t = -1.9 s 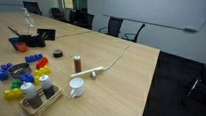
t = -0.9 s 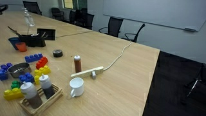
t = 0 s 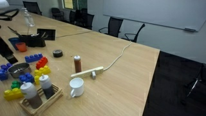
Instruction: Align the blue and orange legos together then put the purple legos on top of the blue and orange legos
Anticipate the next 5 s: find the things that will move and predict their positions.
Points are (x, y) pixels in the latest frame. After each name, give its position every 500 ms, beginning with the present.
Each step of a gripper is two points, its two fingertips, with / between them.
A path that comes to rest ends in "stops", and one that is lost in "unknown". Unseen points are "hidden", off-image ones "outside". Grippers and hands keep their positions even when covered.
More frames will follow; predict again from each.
gripper: (15, 62)/(6, 54) (19, 51)/(6, 50) (30, 46)/(18, 46) (30, 46)/(18, 46) (34, 45)/(22, 45) (38, 52)/(26, 51) (38, 51)/(26, 51) (41, 55)/(31, 55) (45, 59)/(35, 58) (47, 59)/(37, 59) (48, 61)/(41, 61)

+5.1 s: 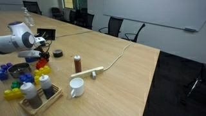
orange-red lego brick: (42, 63) (47, 63) (47, 63) (46, 63) (44, 62) (42, 61) (40, 61) (37, 60) (35, 60) stops
gripper: (48, 61)/(42, 61) (53, 61)/(50, 61) (53, 63)/(51, 62) (53, 63)/(51, 62) (50, 62)/(49, 61) (48, 60)/(47, 59) (45, 60)/(44, 59) (43, 60)/(42, 59) (42, 60)/(41, 59) (40, 61)/(38, 58) (39, 61)/(35, 56)

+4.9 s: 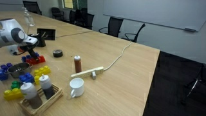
gripper: (39, 61)/(35, 56) (39, 57)/(34, 53) (35, 57)/(29, 52) (31, 58)/(24, 55) (32, 55)/(24, 54) (34, 57)/(28, 55) (36, 61)/(31, 58) (36, 60)/(32, 56) (36, 61)/(31, 57) (37, 59)/(32, 55) (36, 58)/(31, 53)

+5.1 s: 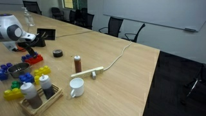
gripper: (36, 57)/(31, 53) (34, 58)/(29, 53) (34, 58)/(28, 53) (34, 58)/(28, 54) (34, 58)/(27, 54) (34, 58)/(26, 55) (35, 62)/(27, 60) (35, 62)/(27, 60) (36, 61)/(28, 59) (37, 55)/(29, 54) (35, 57)/(27, 56)

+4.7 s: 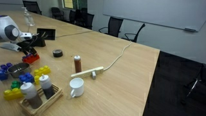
gripper: (36, 56)/(27, 55) (35, 58)/(27, 56) (36, 58)/(27, 57) (35, 59)/(27, 57) (35, 59)/(27, 57) (32, 59)/(24, 58) (28, 61)/(20, 59) (25, 61)/(16, 60) (24, 62)/(15, 60) (21, 63)/(12, 61) (24, 63)/(15, 61)

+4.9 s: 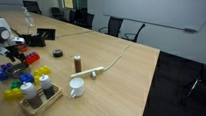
gripper: (24, 63)/(15, 61) (26, 63)/(16, 61) (26, 63)/(16, 60) (26, 63)/(17, 60) (26, 62)/(17, 60) (26, 62)/(17, 60) (27, 62)/(17, 60) (26, 62)/(17, 60) (22, 62)/(13, 60) (15, 65)/(6, 62) (13, 67)/(6, 63)

